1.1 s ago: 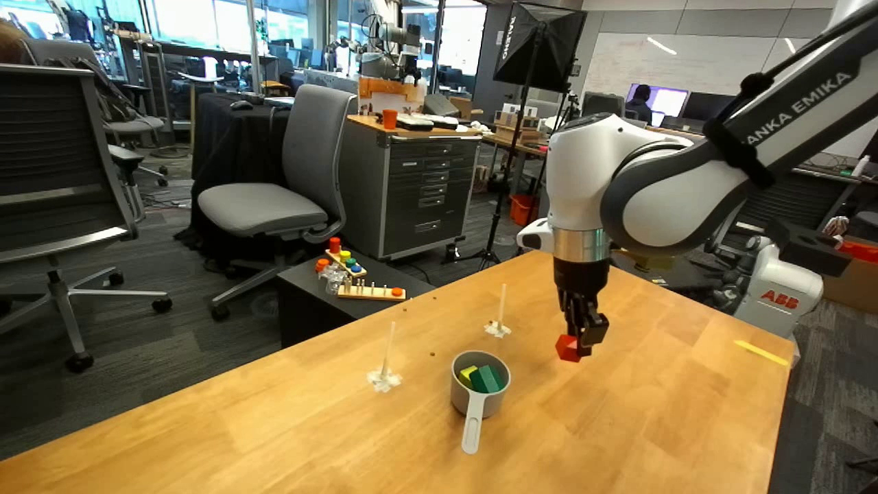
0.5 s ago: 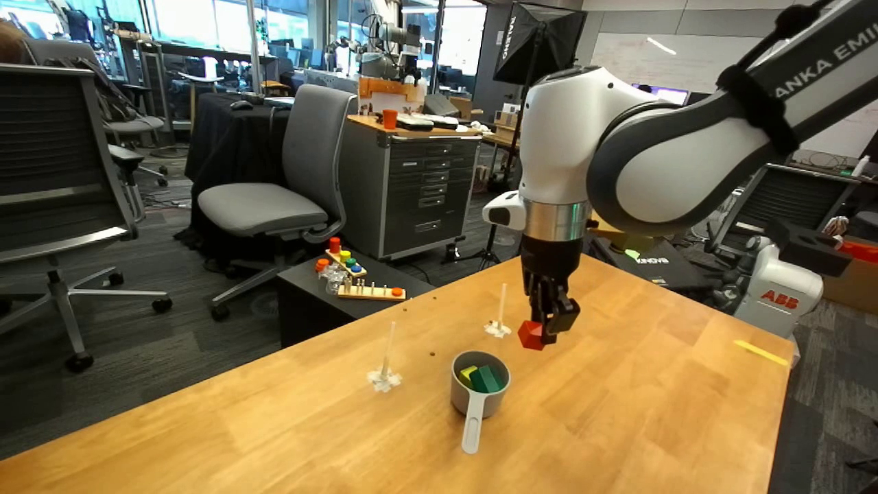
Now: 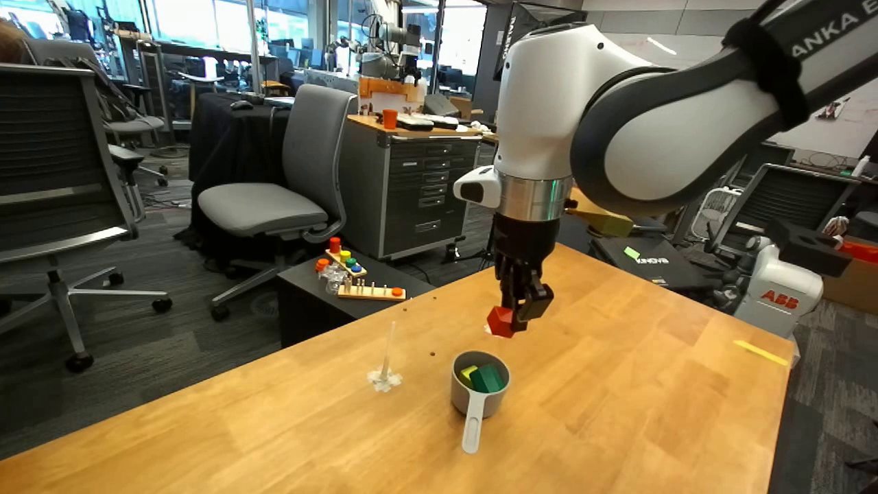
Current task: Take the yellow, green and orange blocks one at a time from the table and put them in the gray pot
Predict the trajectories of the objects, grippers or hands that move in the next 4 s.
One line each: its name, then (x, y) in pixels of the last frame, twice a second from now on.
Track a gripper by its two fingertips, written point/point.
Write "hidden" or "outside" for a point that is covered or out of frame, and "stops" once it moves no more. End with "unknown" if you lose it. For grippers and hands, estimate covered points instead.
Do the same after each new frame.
orange block: (501, 322) (497, 329) (496, 347) (491, 354) (487, 354) (486, 362) stops
gripper: (508, 312)/(518, 328) (504, 319)/(513, 336) (503, 337)/(512, 353) (498, 343)/(508, 360) (494, 340)/(504, 360) (488, 323)/(509, 363) (502, 288)/(519, 323) (525, 230)/(536, 259) (545, 216)/(554, 242)

